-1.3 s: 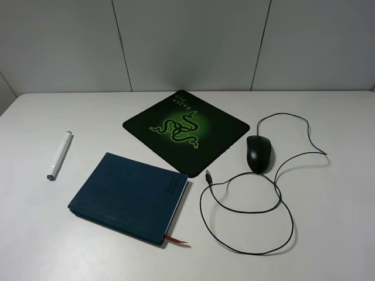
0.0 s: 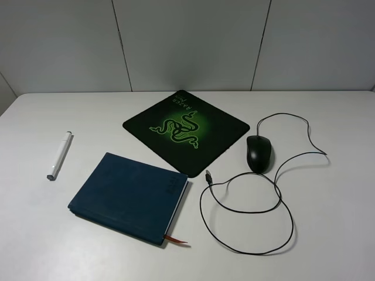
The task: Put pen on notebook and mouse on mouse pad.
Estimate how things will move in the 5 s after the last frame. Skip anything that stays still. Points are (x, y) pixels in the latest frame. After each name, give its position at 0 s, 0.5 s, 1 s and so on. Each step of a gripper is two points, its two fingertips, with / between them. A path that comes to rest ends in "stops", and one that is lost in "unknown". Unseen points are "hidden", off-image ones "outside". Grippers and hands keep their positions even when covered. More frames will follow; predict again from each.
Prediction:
right gripper: outside outside outside outside (374, 98)/(374, 91) (339, 103)/(369, 95) (294, 111)/(344, 106) (268, 123)/(311, 120) (250, 141)/(290, 136) (244, 154)/(282, 149) (241, 163)/(276, 158)

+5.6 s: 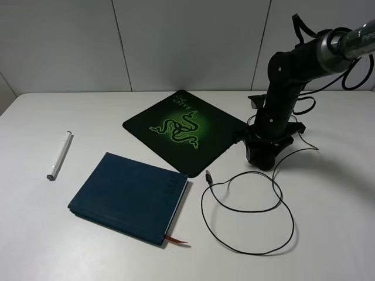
black wired mouse: (261, 153) (262, 153) (266, 149) (253, 127) (226, 115) (195, 120) (187, 132) stops
right gripper: (250, 162)/(273, 156) (250, 162)/(273, 156) (253, 158)/(278, 152) (241, 136)/(266, 130) (214, 124)/(238, 116) (185, 128)/(207, 119) (178, 140)/(199, 130) (176, 140)/(198, 130) (174, 141)/(201, 127) (174, 135)/(206, 119) (177, 119)/(211, 102)

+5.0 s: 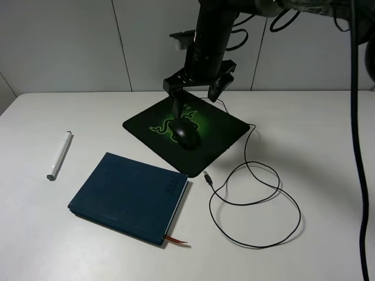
right gripper: (177, 118)/(212, 101) (201, 112)/(241, 95) (254, 129)/(301, 107) outside outside outside outside outside outside outside outside

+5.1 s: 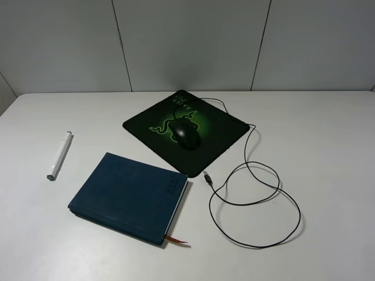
left gripper: outside outside outside (0, 131)/(33, 133) (3, 138)/(51, 141) (16, 137)/(65, 139) (21, 140)/(67, 142) (28, 150)/(71, 151) (38, 157)/(78, 157) (47, 156)/(71, 156) (50, 155)/(61, 155)

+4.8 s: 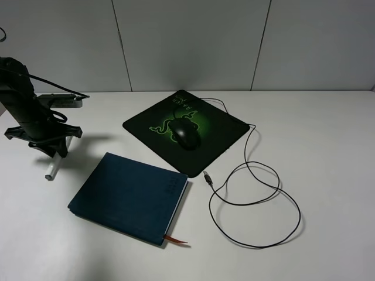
white marker pen: (59, 156) (53, 153) (45, 149) (37, 141) (66, 143) (99, 154) (124, 179) (131, 187) (131, 189) stops
left gripper: (53, 156)/(64, 156) (47, 153)/(58, 154) (39, 149)/(50, 150) (31, 141)/(45, 142) (61, 142)/(74, 145) (95, 151)/(108, 154) (121, 175)/(133, 179) (127, 184)/(139, 188) (122, 182)/(143, 188) (114, 181)/(148, 190) (112, 177)/(151, 187)

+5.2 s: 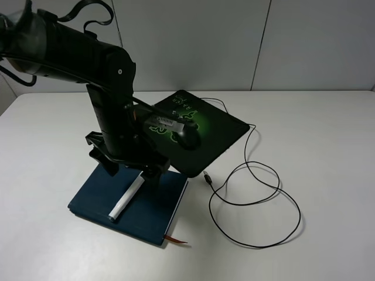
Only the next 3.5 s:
left gripper: (112, 174)/(152, 185) (110, 173)/(155, 186) (97, 150)/(146, 169) (16, 125)/(77, 135) outside outside outside outside

